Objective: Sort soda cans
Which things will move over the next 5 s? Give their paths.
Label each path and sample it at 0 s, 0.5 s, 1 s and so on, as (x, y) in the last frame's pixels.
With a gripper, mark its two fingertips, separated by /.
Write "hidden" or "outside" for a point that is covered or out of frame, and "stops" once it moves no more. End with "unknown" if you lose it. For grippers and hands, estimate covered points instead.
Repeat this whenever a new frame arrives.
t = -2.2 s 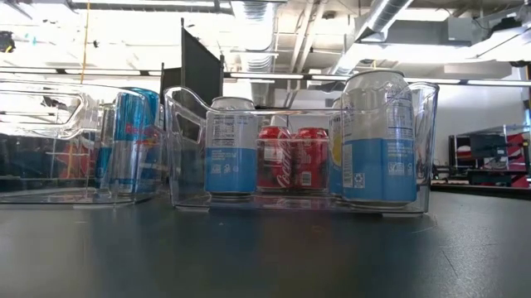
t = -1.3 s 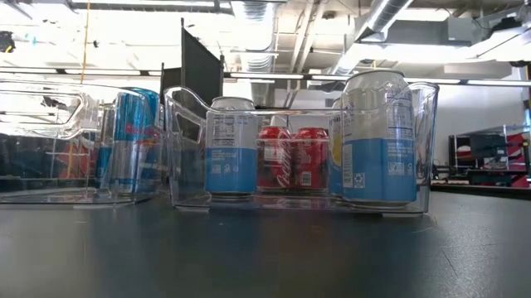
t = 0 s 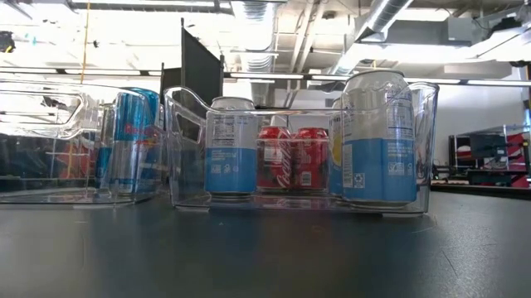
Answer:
white and blue lemon Spindrift can: hidden hidden hidden (253, 48) (270, 101) (281, 130) (290, 150) stops
white and blue lemon Spindrift can: (378, 139) (378, 139) (378, 139) (378, 139) (377, 139) (372, 140) (366, 141) stops
left gripper: outside outside outside (245, 55)/(253, 65) (265, 114)/(272, 116) (273, 130)/(279, 129) (275, 132)/(280, 131) (269, 61)/(273, 59) outside outside outside

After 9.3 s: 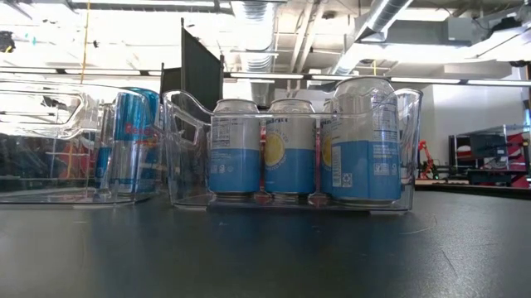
slim blue and silver Red Bull can: hidden hidden (61, 4) (100, 8) (86, 23) (57, 67) (78, 97) (97, 121) (99, 131) (97, 138) (97, 143)
left gripper: outside outside outside outside (55, 16)/(69, 30) (54, 59)/(66, 68) (75, 92)/(85, 98) (94, 117)/(104, 121) (92, 125)/(108, 129) (84, 129)/(108, 132) (87, 111)/(113, 99)

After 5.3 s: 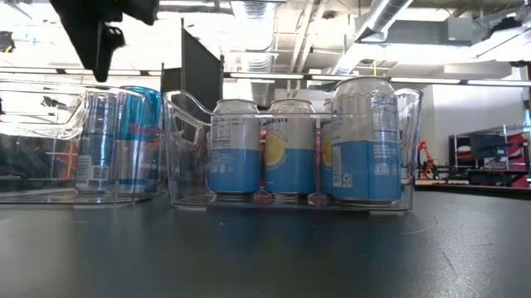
left gripper: (100, 82)/(119, 47) (90, 55)/(95, 46) (101, 68)/(106, 64) (94, 78)/(99, 76) (83, 93)/(88, 91) (73, 109)/(78, 107) (93, 97)/(98, 94) (121, 77)/(125, 74) (140, 66)/(145, 63) (128, 72)/(133, 69) (115, 77)/(120, 75)
right gripper: outside outside outside outside outside (212, 40)/(216, 44) (212, 47)/(216, 50) (213, 55)/(217, 59) (187, 12)/(192, 18) (121, 30)/(136, 40) (55, 48)/(81, 62)

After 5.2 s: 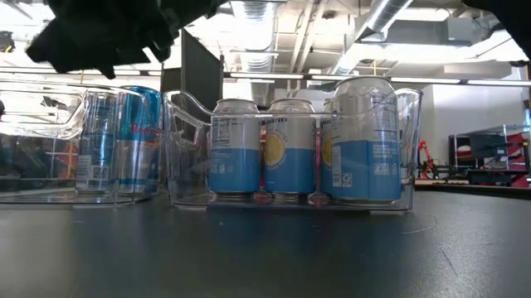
slim blue and silver Red Bull can: (97, 143) (97, 143) (97, 143) (97, 143) (94, 142) (88, 140) (77, 137) (64, 130) (52, 123) (41, 117) (36, 115)
slim blue and silver Red Bull can: (134, 141) (134, 141) (134, 141) (135, 141) (132, 140) (126, 138) (124, 135) (120, 131) (117, 127) (115, 123) (114, 121)
slim blue and silver Red Bull can: (141, 142) (141, 142) (141, 142) (141, 142) (139, 140) (136, 138) (129, 136) (112, 132) (95, 127) (84, 124) (84, 122)
clear plastic bin with handles: (62, 143) (62, 143) (63, 143) (64, 142) (62, 141) (58, 141) (51, 138) (51, 133) (51, 128) (52, 124) (54, 122)
left gripper: (110, 79)/(115, 77) (129, 84)/(134, 82) (136, 86)/(141, 84) (136, 86)/(141, 84) (132, 82)/(138, 80) (126, 75)/(133, 73) (116, 65)/(123, 63) (108, 59)/(115, 57) (100, 53)/(107, 51) (93, 49)/(100, 46) (87, 47)/(94, 45)
right gripper: (28, 55)/(59, 71) (53, 80)/(79, 93) (64, 89)/(88, 102) (66, 90)/(90, 103) (59, 85)/(85, 99) (46, 75)/(75, 93) (26, 58)/(61, 83) (43, 40)/(78, 68) (60, 23)/(96, 54) (77, 12)/(110, 45) (87, 10)/(117, 40)

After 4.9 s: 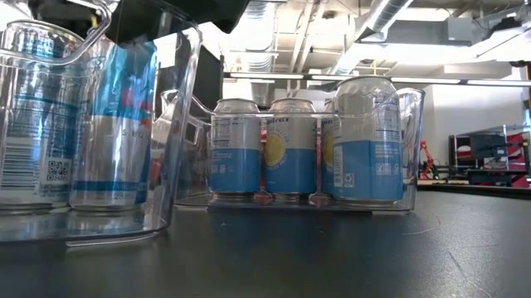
slim blue and silver Red Bull can: (37, 115) (35, 114) (34, 114) (33, 114) (33, 112) (30, 107) (27, 103) (25, 101) (28, 100) (36, 100) (42, 100)
slim blue and silver Red Bull can: (114, 121) (113, 119) (111, 119) (110, 119) (115, 118) (124, 114) (128, 110) (130, 108) (133, 108) (138, 109) (144, 110)
slim blue and silver Red Bull can: (84, 123) (83, 122) (82, 122) (81, 122) (79, 121) (75, 119) stops
clear plastic bin with handles: (54, 123) (53, 122) (52, 122) (51, 122) (58, 121) (71, 120) (78, 118) (83, 118) (86, 117) (95, 117) (103, 117)
left gripper: (88, 47)/(95, 45) (85, 47)/(91, 45) (80, 47)/(87, 44) (69, 42)/(75, 40) (50, 30)/(57, 27) (43, 21)/(50, 18) outside outside outside outside outside
right gripper: (91, 12)/(119, 44) (71, 0)/(112, 23) outside outside outside outside outside outside outside (84, 0)/(106, 17) (138, 0)/(162, 20)

